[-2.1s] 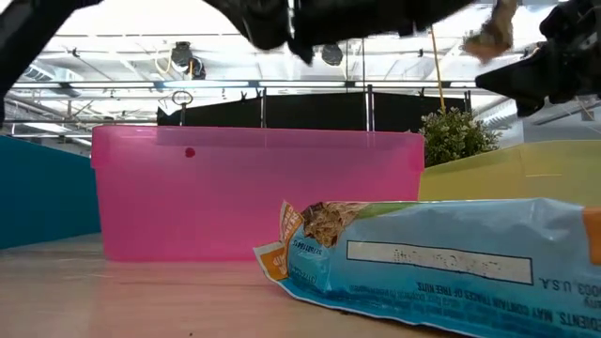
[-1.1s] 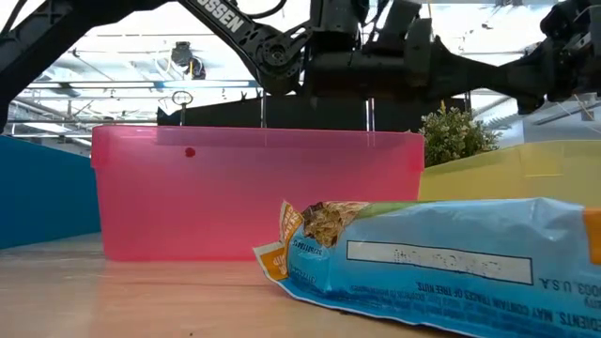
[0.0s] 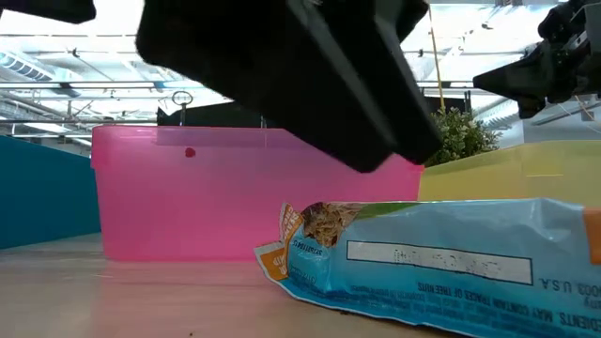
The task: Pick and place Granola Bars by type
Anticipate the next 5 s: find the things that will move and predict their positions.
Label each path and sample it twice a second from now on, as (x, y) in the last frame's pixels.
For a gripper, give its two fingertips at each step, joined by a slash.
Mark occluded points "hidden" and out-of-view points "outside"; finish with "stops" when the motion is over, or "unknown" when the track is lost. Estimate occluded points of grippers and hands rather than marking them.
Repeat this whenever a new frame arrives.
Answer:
blue and orange granola bar: (451, 263) (445, 263) (429, 164) (434, 14) (479, 54) (491, 96) hidden hidden hidden hidden hidden
robot's left gripper: (432, 147)/(382, 154) (419, 239)/(366, 266) (406, 243)/(398, 246) outside (459, 68)/(459, 68) (471, 105)/(471, 105) (475, 100)/(478, 94) (358, 127)/(356, 121) (301, 154)/(302, 152) (298, 187)/(301, 186) (300, 195)/(300, 194)
robot's right gripper: (477, 93)/(477, 93) (477, 93)/(477, 93) (477, 93)/(477, 93) (477, 94)/(477, 94) (477, 97)/(477, 97) (474, 82)/(474, 82) (474, 78)/(474, 78) (474, 83)/(474, 83) stops

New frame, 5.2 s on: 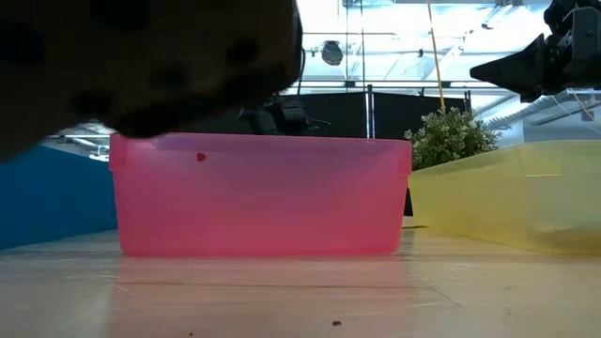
robot's left gripper: (297, 202)/(297, 201) (297, 208)/(296, 208) (290, 211)/(289, 211) (296, 177)/(296, 177) (281, 75)/(281, 75) (236, 106)/(236, 106) (255, 146)/(255, 146) (253, 159)/(252, 156) (265, 135)/(267, 131) (272, 180)/(274, 177) (283, 208)/(285, 206)

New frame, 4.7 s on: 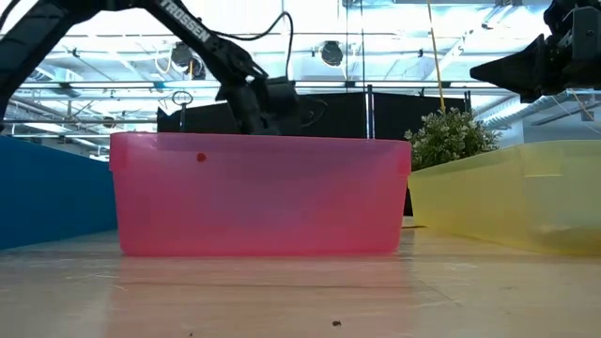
blue and red granola bar: hidden hidden (321, 128) (295, 77) (250, 32) (235, 115) (265, 167) (274, 211) stops
robot's left gripper: (280, 193)/(281, 191) (283, 211)/(284, 210) (294, 189)/(294, 189) (294, 40)/(294, 40) (238, 54)/(238, 54) (195, 138)/(195, 137) (215, 165)/(214, 158) (280, 82)/(279, 68) (267, 132)/(268, 130) (267, 191)/(267, 189) (274, 210)/(274, 208)

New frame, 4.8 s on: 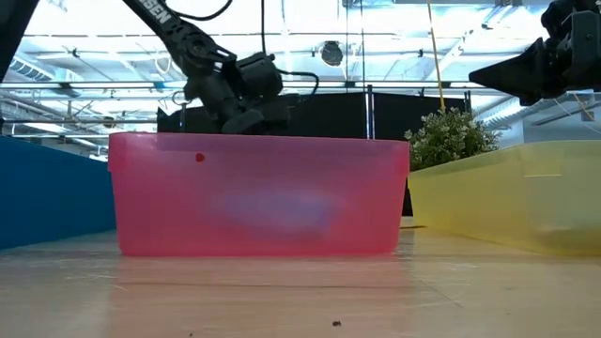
silver and red granola bar: hidden hidden (304, 138) (266, 77) hidden hidden hidden hidden hidden hidden hidden
robot's left gripper: (278, 192)/(277, 189) (275, 218)/(274, 217) (282, 196)/(282, 196) (242, 77)/(240, 76) (212, 161)/(210, 160) (229, 183)/(220, 180) outside (163, 31)/(146, 7) (139, 12)/outside outside outside
robot's right gripper: (473, 88)/(473, 88) (473, 88)/(473, 88) (473, 88)/(473, 88) (473, 88)/(473, 88) (473, 88)/(473, 88) (473, 87)/(473, 87) (473, 88)/(473, 88) (473, 85)/(473, 85) (504, 83)/(504, 83) stops

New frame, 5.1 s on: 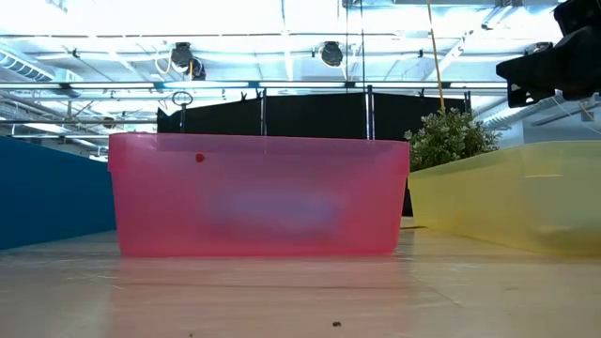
robot's left gripper: outside outside outside outside outside outside (16, 146)/(15, 146) (50, 197)/(44, 196) (134, 154)/(134, 154) (142, 175)/(152, 174) (143, 210)/(153, 210)

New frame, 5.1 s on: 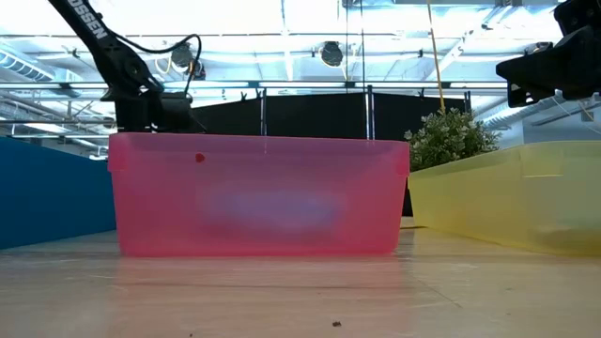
dark multicoloured granola bar: hidden hidden hidden (75, 99) (36, 136) hidden hidden hidden hidden hidden hidden
grey granola bar: hidden hidden hidden hidden hidden hidden hidden hidden hidden (180, 157) (166, 118)
robot's left gripper: (142, 210)/(152, 211) (145, 208)/(146, 208) (157, 126)/(157, 126) (78, 88)/(78, 88) (1, 158)/outside (99, 161)/(95, 158) (150, 173)/(160, 171) (145, 208)/(154, 210) (143, 214)/(146, 214) (186, 170)/(186, 170) (136, 74)/(136, 74)

